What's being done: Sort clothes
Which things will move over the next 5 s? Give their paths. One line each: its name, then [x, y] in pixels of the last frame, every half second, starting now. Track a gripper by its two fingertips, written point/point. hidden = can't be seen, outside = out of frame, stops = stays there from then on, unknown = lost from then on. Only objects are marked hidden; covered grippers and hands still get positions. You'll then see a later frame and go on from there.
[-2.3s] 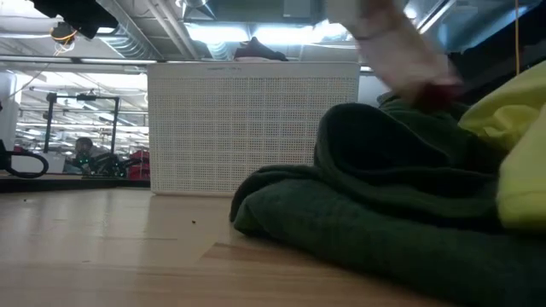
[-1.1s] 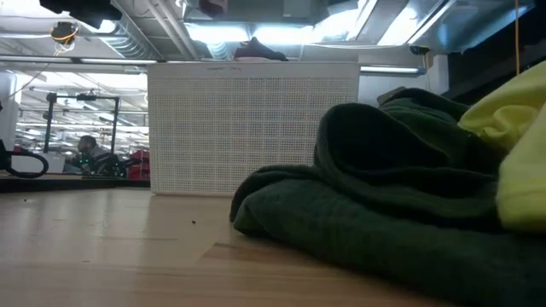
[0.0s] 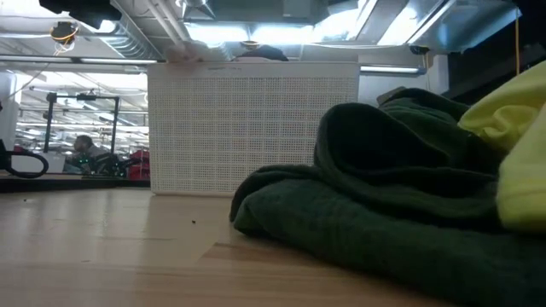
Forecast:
robot's right gripper: outside outside outside outside outside [409, 9]/[423, 14] [392, 17]/[405, 22] [385, 23]/[409, 29] [393, 35]/[413, 43] [385, 51]/[406, 54] [371, 104]/[386, 100]

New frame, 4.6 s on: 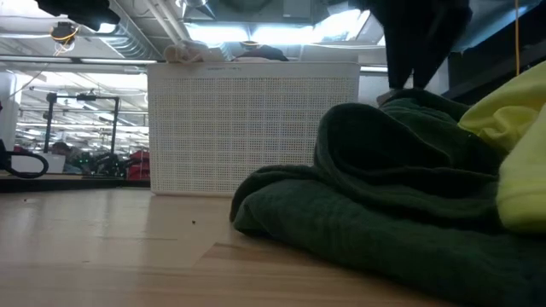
dark green garment: [408, 200] [408, 203] [399, 205] [383, 208] [291, 206] [241, 205] [232, 134] [233, 54] [255, 30] [271, 38] hidden
yellow garment: [516, 147] [516, 147] [518, 142] [511, 145] [498, 157] [485, 158] [461, 160] [439, 162] stops
robot's right gripper: [387, 60]/[407, 60] [365, 120]/[380, 115] [323, 136]/[347, 139] [327, 197]/[358, 187] [297, 189]/[300, 189] [265, 154]/[267, 154] [246, 38]/[249, 39] outside outside outside [248, 59]/[250, 60]

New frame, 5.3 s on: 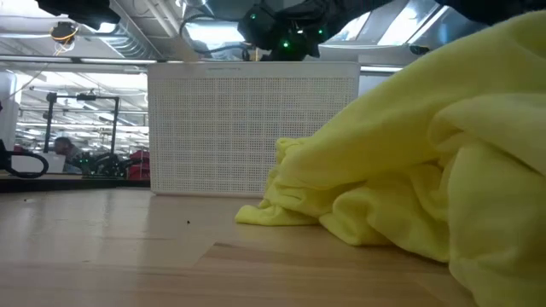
yellow garment: [437, 162] [437, 162] [437, 162] [437, 162] [437, 162] [437, 162] [432, 170] [426, 179] [411, 186] [375, 191] [326, 149]
robot's right gripper: [240, 103]/[242, 103] [226, 84]/[237, 88] [235, 22]/[253, 34] outside outside [420, 78]/[435, 86] [365, 113]/[388, 115] [364, 187]/[388, 184] [365, 185]/[367, 185] [324, 165]/[327, 165] outside/[259, 2]

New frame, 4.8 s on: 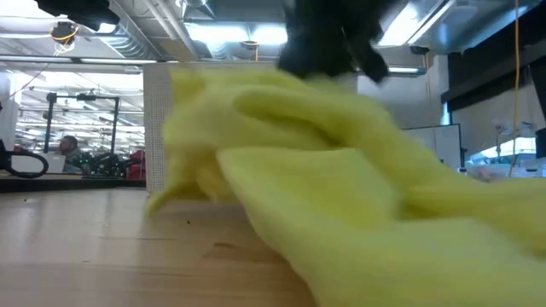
yellow garment: [350, 189] [289, 89] [247, 16] [279, 51] [299, 72] hidden [286, 72] stops
robot's left gripper: [117, 19]/[117, 19] [117, 20]/[117, 20] [117, 20]/[117, 20] [118, 18]/[118, 18] [114, 1]/[114, 1] outside outside outside outside outside outside
robot's right gripper: [282, 82]/[285, 84] outside outside outside [279, 73]/[281, 73] [270, 56]/[283, 61] outside/[291, 7] outside outside [347, 28]/[347, 31] [388, 26]/[385, 30]

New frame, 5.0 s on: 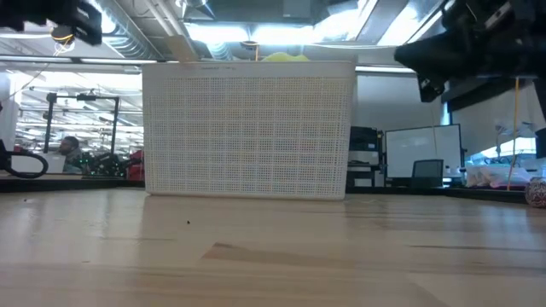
robot's left gripper: outside [132, 49]/[132, 49] [140, 67]/[140, 67] [140, 68]/[140, 68] [140, 69]/[140, 69] [140, 69]/[140, 69] [146, 46]/[146, 46] [148, 59]/[148, 59] stops
robot's right gripper: [388, 26]/[385, 30] [393, 32]/[390, 35] [401, 41]/[398, 44] [399, 52]/[398, 55] [411, 53]/[409, 56] stops

